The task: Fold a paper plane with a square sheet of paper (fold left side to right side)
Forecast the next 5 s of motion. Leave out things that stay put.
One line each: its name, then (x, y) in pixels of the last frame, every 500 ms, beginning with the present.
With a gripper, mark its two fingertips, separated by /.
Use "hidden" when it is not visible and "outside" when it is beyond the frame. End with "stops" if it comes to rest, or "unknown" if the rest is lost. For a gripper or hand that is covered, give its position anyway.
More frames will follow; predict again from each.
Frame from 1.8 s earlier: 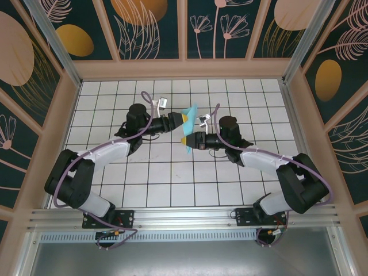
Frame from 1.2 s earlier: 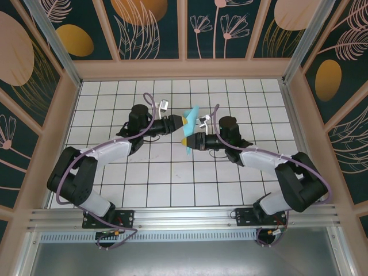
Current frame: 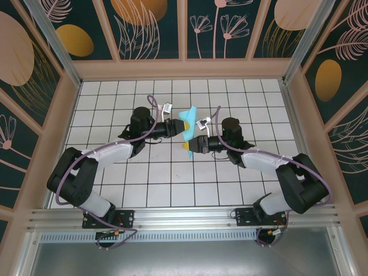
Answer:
robot's left gripper: (187, 127)/(189, 126) (187, 126)/(187, 126) (187, 125)/(187, 125) (187, 124)/(187, 124) (187, 124)/(188, 124) (187, 124)/(188, 124) (185, 125)/(185, 125) (182, 128)/(182, 128) (183, 130)/(183, 130) (184, 130)/(184, 130) (171, 126)/(177, 122)
robot's right gripper: (183, 146)/(184, 145) (191, 145)/(195, 145) (193, 151)/(195, 152) (189, 153)/(191, 154) (188, 153)/(189, 153) (187, 153)/(187, 154) (188, 155)/(190, 156) (197, 144)/(201, 145) (190, 140)/(192, 142) (187, 143)/(188, 144) (189, 144)/(189, 144)

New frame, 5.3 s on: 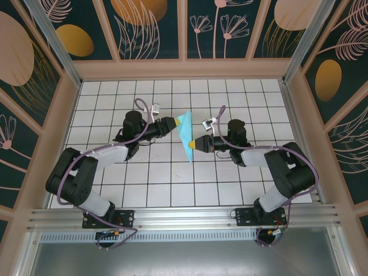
light blue folded paper: (186, 133) (181, 137) (177, 141) (173, 146) (175, 148) (182, 138) (189, 127) (193, 116) (193, 114) (194, 117) (194, 118)
robot's left gripper: (176, 125)/(179, 122) (175, 126)/(175, 125) (164, 129)/(164, 129) (165, 132)/(165, 132) (167, 135)/(167, 135) (167, 135)/(167, 135) (156, 123)/(168, 111) (136, 124)/(152, 115) (131, 125)/(149, 118) stops
robot's right gripper: (189, 144)/(189, 145) (192, 144)/(195, 146) (183, 148)/(190, 146) (174, 156)/(181, 152) (173, 156)/(180, 152) (177, 154)/(179, 153) (188, 150)/(188, 150) (194, 116)/(194, 116) (195, 121)/(195, 121) (194, 123)/(197, 123) (194, 124)/(198, 124)

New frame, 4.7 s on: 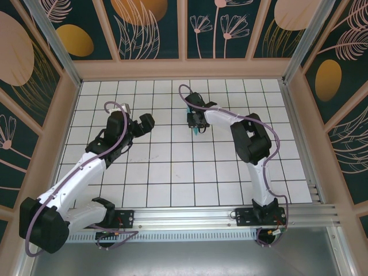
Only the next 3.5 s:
robot's left gripper: (132, 126)/(149, 118) (132, 126)/(150, 118) (131, 125)/(149, 117) (107, 122)/(126, 113) (95, 129)/(117, 122) (93, 136)/(114, 130) (96, 130)/(117, 125) (99, 131)/(120, 128)
robot's right gripper: (194, 123)/(197, 123) (194, 124)/(198, 124) (190, 122)/(201, 122) (218, 109)/(239, 110) (257, 128)/(277, 135) (252, 126)/(271, 132) (250, 123)/(270, 127) (250, 123)/(269, 126)

